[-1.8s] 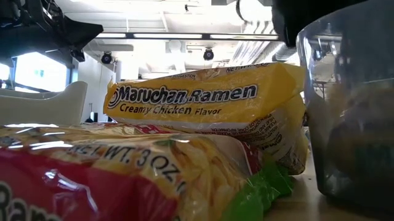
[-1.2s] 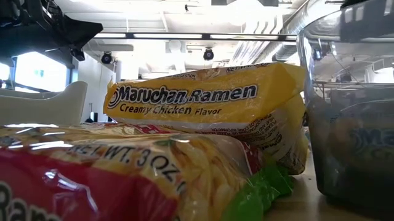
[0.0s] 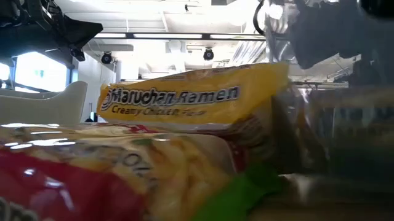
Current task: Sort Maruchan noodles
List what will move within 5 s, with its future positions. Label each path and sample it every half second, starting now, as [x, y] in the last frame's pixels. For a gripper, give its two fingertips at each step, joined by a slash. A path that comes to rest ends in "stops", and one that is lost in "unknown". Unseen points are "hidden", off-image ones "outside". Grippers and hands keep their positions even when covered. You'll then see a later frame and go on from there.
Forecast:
yellow creamy chicken ramen packet: [198, 114] [187, 114] [183, 114] [180, 114] [182, 114] [183, 114] [183, 114] [183, 114] [183, 114] [183, 116] [180, 123]
red and green ramen packet: [111, 181] [97, 182] [99, 181] [101, 180] [102, 180] stops
translucent grey plastic bin: [340, 103] [325, 107] [324, 107] [323, 107] [336, 109] [352, 112] [357, 114] stops
yellow creamy chicken ramen packet: [352, 126] [344, 147] [340, 145] [337, 142] [345, 142] [355, 142] [361, 141] [361, 141] [361, 141] [361, 141] [360, 138]
robot's left gripper: [103, 27]/[103, 27] [103, 27]/[103, 27] [103, 27]/[103, 27] [102, 23]/[102, 23] [101, 22]/[101, 22] [108, 35]/[108, 34] [118, 32]/[118, 32] [121, 27]/[121, 27] outside outside outside
robot's right gripper: outside [371, 101]/[371, 101] [336, 30]/[336, 30] [355, 113]/[355, 113] outside outside [375, 117]/[375, 117] [378, 139]/[377, 138] outside [389, 140]/[389, 140] outside

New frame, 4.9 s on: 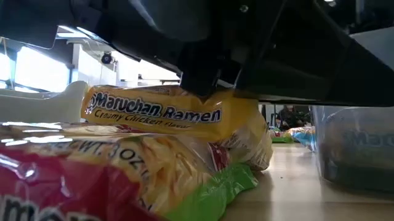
yellow creamy chicken ramen packet: [181, 123] [178, 123] [176, 124] stops
translucent grey plastic bin: [357, 113] [353, 115] [349, 116] [348, 118] [352, 118] stops
yellow creamy chicken ramen packet: [361, 141] [358, 125] [355, 108] [354, 95] stops
robot's left gripper: outside [378, 109]/[379, 109] [380, 111]/[380, 111] [360, 113]/[361, 113] [358, 115]/[359, 115] [332, 68]/[333, 68] outside outside [169, 46]/[169, 46] [170, 77]/[170, 77] [170, 79]/[170, 79]
robot's right gripper: outside outside [367, 113]/[367, 113] outside outside [375, 20]/[372, 24] [324, 25]/[320, 28] [241, 66]/[241, 66] [215, 60]/[215, 60] [214, 80]/[214, 80] [216, 84]/[216, 84]

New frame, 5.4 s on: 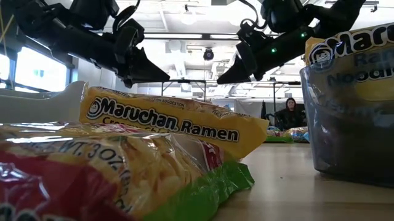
robot's left gripper: [170, 79]/[170, 79] [169, 80]/[169, 80] [167, 86]/[167, 86] [159, 90]/[159, 90] [136, 84]/[137, 83] [110, 97]/[112, 95] [90, 104]/[90, 104] [89, 111]/[92, 112] [87, 120]/[89, 123] [92, 117]/[93, 117] [121, 95]/[121, 93]
robot's right gripper: [217, 86]/[217, 86] [217, 86]/[217, 86] [217, 89]/[217, 89] [219, 93]/[219, 93] [221, 97]/[221, 97] [223, 100]/[223, 100] stops

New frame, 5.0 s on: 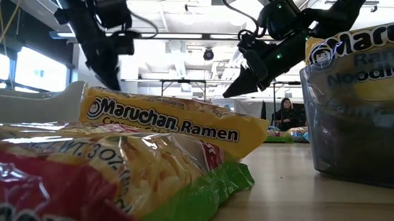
robot's left gripper: [121, 95]/[121, 93] [144, 55]/[142, 52] [120, 91]/[121, 92] [92, 104]/[97, 107] [90, 123]/[94, 127] [94, 130]/[97, 134] [91, 121]/[91, 122] [103, 95]/[103, 95] [137, 57]/[137, 57] [156, 38]/[156, 38] [164, 37]/[164, 37]
robot's right gripper: [223, 100]/[223, 100] [223, 100]/[223, 100] [223, 100]/[223, 100] [223, 100]/[223, 100] [223, 100]/[223, 100] [223, 100]/[223, 100] [223, 100]/[223, 100] [222, 100]/[222, 100] [210, 76]/[212, 80] [186, 44]/[188, 45] [176, 52]/[175, 52]

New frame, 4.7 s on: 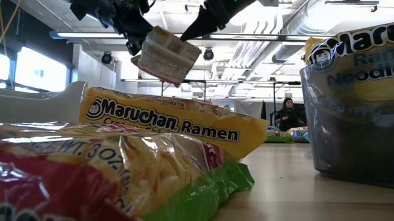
red and green ramen packet: [167, 56] [168, 59] [171, 54] [176, 50] [179, 46] [190, 35] [200, 16] [201, 11] [201, 7] [200, 6] [200, 4]
robot's left gripper: [159, 36]/[159, 36] [164, 38]/[164, 38] [169, 37]/[169, 37] [172, 28]/[172, 27] [159, 9]/[157, 1] [143, 16]/[140, 7] [178, 21]/[178, 8] [193, 12]/outside [188, 2]/outside [192, 4]/outside [186, 18]/[182, 25]
robot's right gripper: [181, 42]/[182, 42] [176, 53]/[175, 54] [173, 54]/[175, 52] [173, 55]/[174, 54] [183, 55]/[182, 54] [192, 27]/[192, 32] [200, 14]/[198, 20] [202, 7]/[199, 14] [203, 2]/[201, 8] outside/[198, 5] outside/[197, 5]

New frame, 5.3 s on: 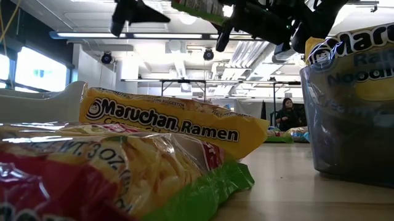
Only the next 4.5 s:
red and green ramen packet: [199, 3] [201, 1] [202, 0] [201, 0] [201, 0] [200, 0] [195, 3] [192, 6] [190, 8] [186, 11]
robot's left gripper: outside/[170, 19] outside outside outside outside outside outside outside/[181, 2] outside [171, 12]/[171, 12]
robot's right gripper: outside/[197, 7] outside/[195, 11] outside/[191, 4] outside/[184, 6] outside/[184, 10] outside/[184, 10] outside/[184, 11] [186, 2]/[183, 16] [192, 5]/[187, 24] [220, 30]/[220, 37]

